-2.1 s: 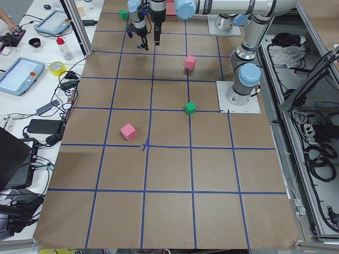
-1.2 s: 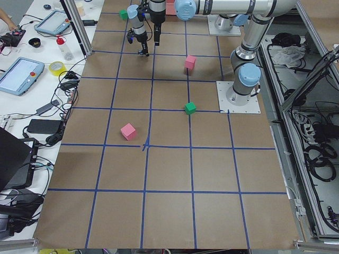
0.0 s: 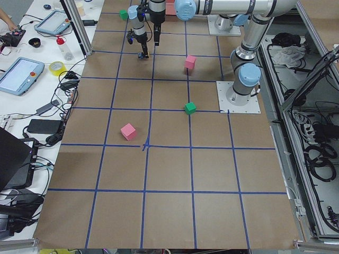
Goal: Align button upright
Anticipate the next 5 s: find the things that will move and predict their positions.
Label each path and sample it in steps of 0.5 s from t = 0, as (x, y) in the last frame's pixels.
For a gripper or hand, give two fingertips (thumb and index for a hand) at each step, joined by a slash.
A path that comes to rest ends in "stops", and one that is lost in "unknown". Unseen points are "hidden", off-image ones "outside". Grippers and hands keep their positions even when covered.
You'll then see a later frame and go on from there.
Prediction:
robot's right gripper: (148, 58)/(147, 52) (146, 48)/(145, 41) (142, 27)/(143, 20) (144, 7)/(146, 2) (145, 3)/outside outside outside outside outside outside outside

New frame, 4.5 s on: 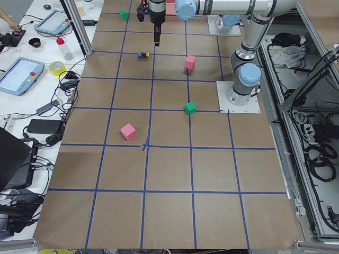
human hand: (17, 26)/(16, 30) (17, 26)/(16, 30) (17, 26)/(16, 30) (17, 26)/(16, 30) outside outside outside outside (33, 2)/(37, 1) (35, 4)/(39, 6) (39, 7)/(42, 12)
robot's left gripper: (157, 46)/(158, 35) (156, 48)/(157, 36) (150, 50)/(151, 39) (147, 48)/(147, 38) (153, 48)/(151, 39) (152, 53)/(150, 45) (150, 57)/(148, 49) (149, 58)/(148, 50) (151, 57)/(149, 48) (151, 55)/(151, 45) (153, 53)/(154, 44)

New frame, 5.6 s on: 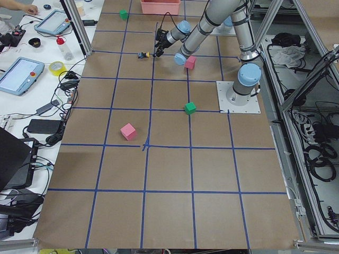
yellow-capped push button: (144, 55) (144, 55) (144, 55) (144, 55) (144, 55) (144, 51) (146, 47) (148, 45) (154, 45) (153, 47) (151, 49)
human hand: (36, 9)/(38, 14) (37, 7)/(38, 10) (37, 4)/(39, 7) (38, 2)/(40, 3) (37, 8)/(38, 12) (30, 14)/(31, 18) (23, 19)/(22, 24) (19, 23)/(17, 27) (17, 25)/(16, 28) (14, 21)/(12, 25) (10, 17)/(9, 22)
robot's left gripper: (153, 57)/(155, 48) (151, 57)/(153, 48) (149, 58)/(151, 49) (148, 58)/(149, 50) (147, 57)/(148, 53) (147, 55)/(148, 51) (149, 51)/(149, 47) (152, 43)/(152, 39) (158, 44)/(157, 39) (154, 45)/(153, 41) (154, 47)/(151, 43)

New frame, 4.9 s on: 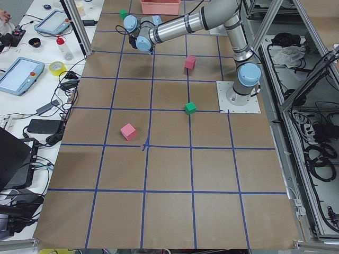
human hand: (10, 16)/(8, 22) (13, 20)/(11, 24) (15, 23)/(14, 27) (17, 25)/(16, 29) (17, 25)/(16, 29) (17, 25)/(16, 29) (17, 25)/(16, 29) (16, 25)/(15, 30) (17, 25)/(15, 29) (15, 12)/(15, 17) (25, 6)/(25, 11)
robot's left gripper: (153, 47)/(151, 43) (155, 47)/(152, 43) (155, 48)/(153, 44) (157, 51)/(152, 41) (156, 47)/(152, 36) (160, 37)/(159, 26) (157, 36)/(158, 27) (153, 38)/(154, 28) stops
robot's right gripper: outside outside outside outside outside outside outside outside outside outside (160, 3)/outside

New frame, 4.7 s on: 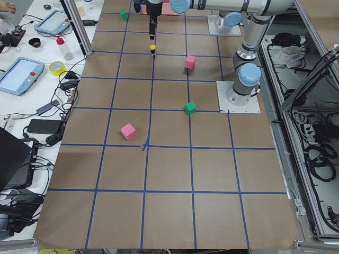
human hand: (14, 7)/(15, 12) (30, 6)/(31, 10) (46, 4)/(47, 8) (54, 4)/(54, 8) (54, 5)/(54, 9) (54, 6)/(54, 10) (44, 4)/(45, 7) (36, 2)/(39, 5) (47, 4)/(49, 7) (52, 7)/(53, 10) (32, 14)/(32, 17)

